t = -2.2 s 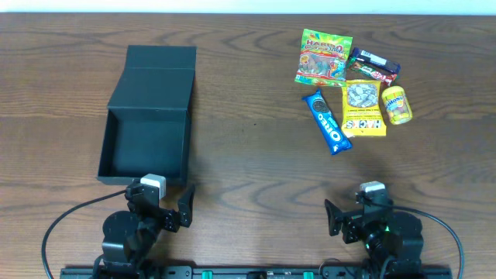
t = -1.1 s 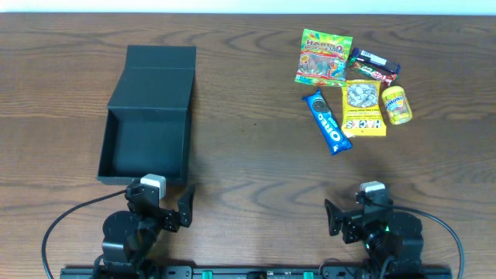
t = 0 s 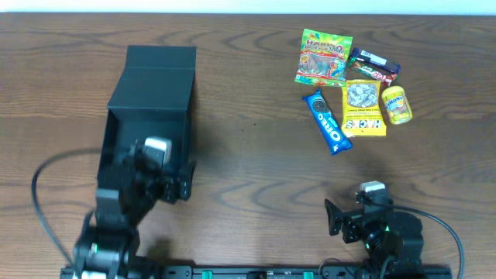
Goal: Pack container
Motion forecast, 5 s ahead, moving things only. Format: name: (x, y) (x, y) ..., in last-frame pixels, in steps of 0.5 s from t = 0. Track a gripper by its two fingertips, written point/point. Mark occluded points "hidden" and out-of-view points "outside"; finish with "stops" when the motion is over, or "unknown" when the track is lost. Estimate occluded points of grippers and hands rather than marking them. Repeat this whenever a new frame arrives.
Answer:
black box with open lid: (150, 116) (150, 116) (160, 115) (216, 120) (236, 125) (239, 128) (239, 128) (242, 129) stops
robot's left gripper: (158, 149)/(195, 160) (170, 149)/(202, 155) (189, 153)/(189, 153) (253, 155)/(254, 155) (272, 165)/(297, 160) (220, 141)/(261, 149) (167, 152)/(206, 156) (192, 168)/(208, 171) (205, 170)/(206, 170) (207, 171)/(208, 171) (197, 174)/(225, 175)

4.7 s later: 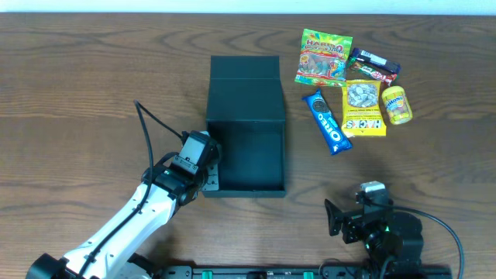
blue Oreo pack: (327, 122) (327, 122) (327, 122) (327, 122) (327, 122) (327, 122) (327, 122) (327, 122) (327, 123) (327, 124) (318, 116)
robot's left gripper: (202, 171)/(215, 171) (197, 162)/(231, 166) (174, 168)/(214, 178) (166, 184)/(206, 195) (165, 182)/(205, 193) (168, 180)/(208, 188) (179, 151)/(218, 160) (182, 151)/(221, 161) (182, 151)/(221, 161) (182, 151)/(221, 161) (175, 147)/(214, 156)
robot's right gripper: (327, 201)/(363, 192) (327, 201)/(363, 192) (330, 200)/(367, 192) (309, 198)/(327, 196) (314, 169)/(331, 164) (310, 91)/(335, 103) (304, 81)/(339, 81) (307, 105)/(341, 100) (307, 121)/(337, 115) (316, 123)/(328, 120) (315, 106)/(328, 105)

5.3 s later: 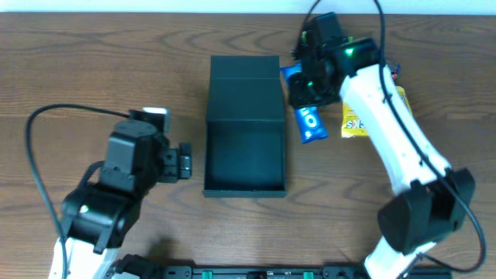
blue Oreo pack: (304, 104) (256, 133) (232, 151) (224, 157) (223, 157) (219, 156) (212, 155) stops
robot's left gripper: (143, 142)/(186, 145) (136, 144)/(179, 147) (137, 146)/(180, 149) (140, 149)/(183, 151) stops
robot's right gripper: (286, 101)/(299, 99) (235, 133)/(249, 129) (212, 151)/(225, 151) (205, 153)/(232, 157) (227, 157)/(232, 158) (233, 160)/(233, 160) (220, 159)/(230, 159) (240, 165)/(243, 165) (257, 161)/(259, 161) (255, 142)/(271, 140) (269, 162)/(281, 161)

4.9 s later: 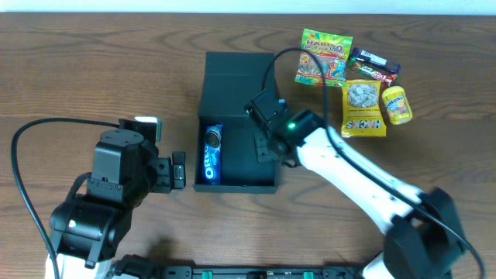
black box with open lid: (237, 123) (245, 121) (259, 117) stops
blue Oreo pack: (212, 154) (220, 152) (234, 147) stops
green Haribo bag: (323, 58) (323, 58) (323, 58) (323, 58) (323, 58) (323, 58) (323, 58) (323, 58) (323, 56) (326, 58) (316, 72)
robot's left gripper: (141, 152)/(183, 155) (141, 152)/(183, 155) (141, 152)/(183, 155) (141, 152)/(183, 155) (141, 151)/(183, 154) (141, 150)/(183, 155) (141, 148)/(184, 153) (144, 143)/(186, 149) stops
robot's right gripper: (264, 152)/(281, 149) (285, 161)/(285, 161) (296, 158)/(296, 158) (284, 146)/(308, 147) (326, 80)/(345, 96) (322, 78)/(332, 100) (324, 84)/(332, 108) (325, 76)/(331, 95) (333, 78)/(333, 78) (332, 63)/(332, 63) (329, 41)/(329, 41)

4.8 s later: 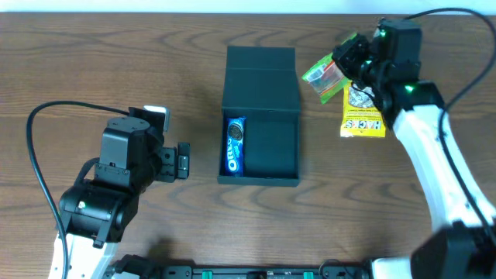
black box with open lid: (260, 117) (260, 117) (259, 117) (259, 117) (259, 117) (259, 117) (249, 110) stops
blue Oreo pack: (235, 146) (235, 146) (235, 146) (236, 146) (236, 146) (236, 146) (226, 143) stops
green Haribo bag: (332, 69) (286, 77) (279, 137) (277, 150) (277, 150) (276, 150) (265, 142) (255, 129) (246, 115) (232, 123) (243, 139)
robot's right gripper: (334, 46)/(334, 46) (289, 53)/(289, 53) (275, 70)/(275, 70) (284, 117)/(302, 123) (298, 131)/(311, 135) (297, 138)/(297, 138) (277, 118)/(277, 118) (282, 125)/(282, 125) (243, 104)/(243, 104) (226, 108)/(226, 108) (242, 123)/(242, 123)

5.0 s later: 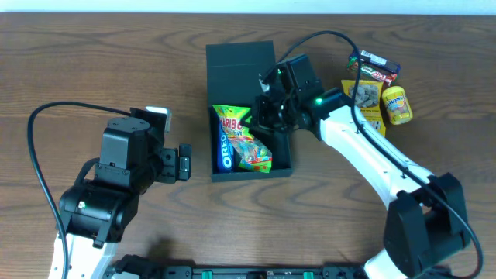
green Haribo bag: (243, 139) (254, 139) (258, 139) stops
robot's right gripper: (242, 123)/(242, 123) (252, 120)/(282, 129) (265, 113)/(265, 113) (264, 126)/(264, 126) (269, 133)/(269, 133) (287, 63)/(288, 63) (406, 80)/(409, 81) (380, 91)/(416, 105) (350, 109)/(384, 121) (341, 113)/(375, 121) (353, 121)/(366, 124)

